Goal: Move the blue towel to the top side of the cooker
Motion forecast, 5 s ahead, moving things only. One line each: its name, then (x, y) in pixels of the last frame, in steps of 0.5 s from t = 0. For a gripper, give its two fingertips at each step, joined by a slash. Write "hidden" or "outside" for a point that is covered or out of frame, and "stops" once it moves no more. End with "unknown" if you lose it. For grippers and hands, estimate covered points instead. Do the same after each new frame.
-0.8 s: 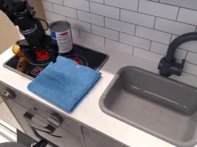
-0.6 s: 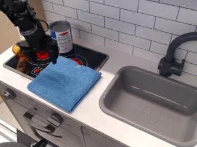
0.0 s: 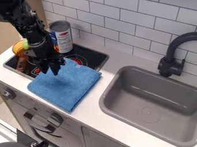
blue towel: (65, 83) (65, 83) (65, 83) (67, 81) (74, 77) (82, 70) (87, 65) (90, 62) stops
black robot gripper: (45, 73)/(56, 75) (58, 80)/(63, 81) (60, 86)/(63, 86) (63, 86)/(66, 87) (71, 82)/(73, 82) (79, 74)/(82, 75) (84, 68)/(87, 68) (88, 64)/(91, 65) (78, 62)/(84, 63) (64, 59)/(75, 61) (51, 56)/(67, 59)

